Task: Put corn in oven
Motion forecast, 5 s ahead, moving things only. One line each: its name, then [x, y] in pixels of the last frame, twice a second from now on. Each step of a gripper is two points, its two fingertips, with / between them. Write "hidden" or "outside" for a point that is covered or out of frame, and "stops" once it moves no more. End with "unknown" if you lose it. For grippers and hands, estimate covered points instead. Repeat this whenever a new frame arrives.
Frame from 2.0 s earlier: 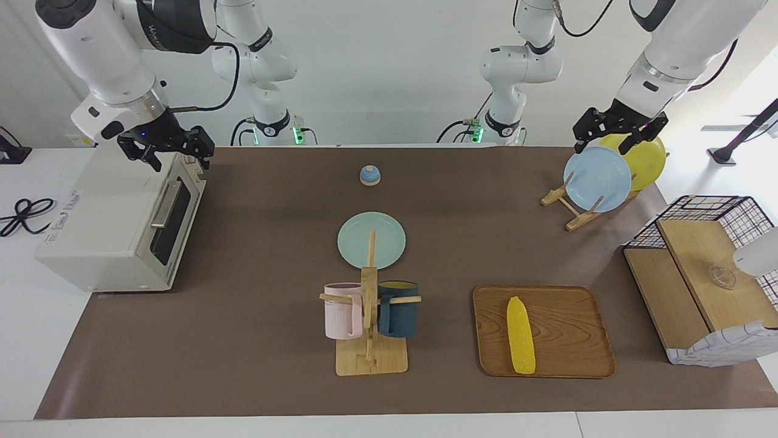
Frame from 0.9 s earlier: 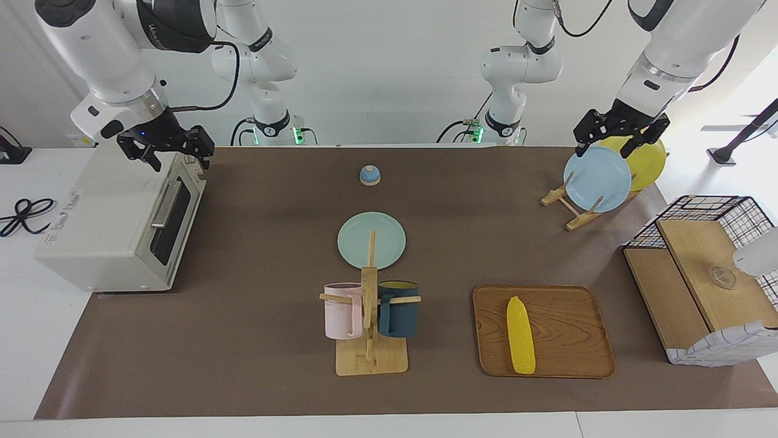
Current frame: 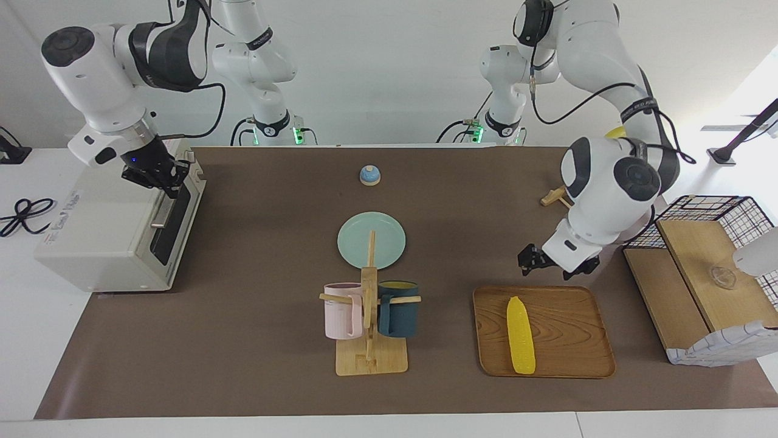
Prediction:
yellow corn cob: [520, 335] [520, 335] [520, 335] [519, 333] [460, 249] [393, 233] [372, 233] [376, 237] stops
oven door with glass window: [174, 223] [174, 223] [174, 223] [174, 223] [181, 225] [196, 231] [205, 236] [210, 239] stops
robot's left gripper: [528, 274]/[566, 277] [511, 319]/[549, 323] [501, 328]/[535, 332] [508, 327]/[528, 329] [449, 245]/[468, 246] [363, 218]/[379, 220] [361, 232]/[378, 233] [367, 229]/[399, 230] [450, 218]/[486, 215] [565, 191]/[602, 188] [574, 163]/[612, 161]
robot's right gripper: [172, 196]/[174, 195] [176, 204]/[177, 204] [163, 206]/[164, 206] [164, 206]/[164, 206] [192, 212]/[192, 212] [226, 230]/[227, 230] [239, 241]/[239, 241] [246, 249]/[246, 249] [252, 252]/[256, 251] [327, 239]/[343, 237] [394, 237]/[409, 237]

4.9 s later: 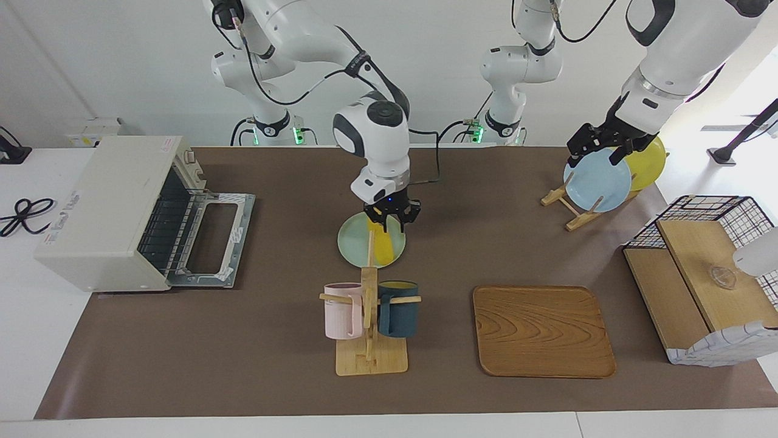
yellow corn cob: [379, 236] [379, 236] [377, 235] [325, 239] [248, 230] [191, 225] [160, 227] [170, 226] [178, 223] stops
pale green plate: [371, 240] [371, 240] [369, 239] [329, 242] [257, 232] [200, 229] [168, 230] stops
robot's right gripper: [387, 232]/[403, 232] [397, 241]/[411, 241] [400, 241]/[403, 241] [374, 241]/[375, 241] [289, 228]/[290, 228] [225, 226]/[226, 227] [201, 223]/[202, 223] [201, 226]/[202, 226] [198, 224]/[213, 225] [225, 226]/[234, 227] [251, 241]/[251, 241]

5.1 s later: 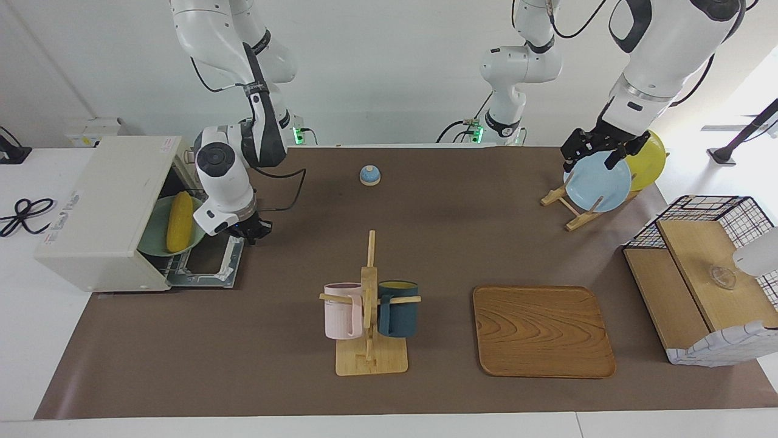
oven door with glass window: [212, 240] [211, 240] [205, 236] [183, 226] [174, 223] stops
robot's right gripper: [252, 242]/[252, 242] [248, 242]/[249, 242] [243, 235]/[243, 235] [192, 207]/[192, 207] [169, 195]/[170, 195] [165, 166]/[188, 165] [162, 163]/[206, 161] [171, 162]/[215, 159] [171, 163]/[214, 161] [167, 164]/[210, 162] [163, 165]/[207, 164]

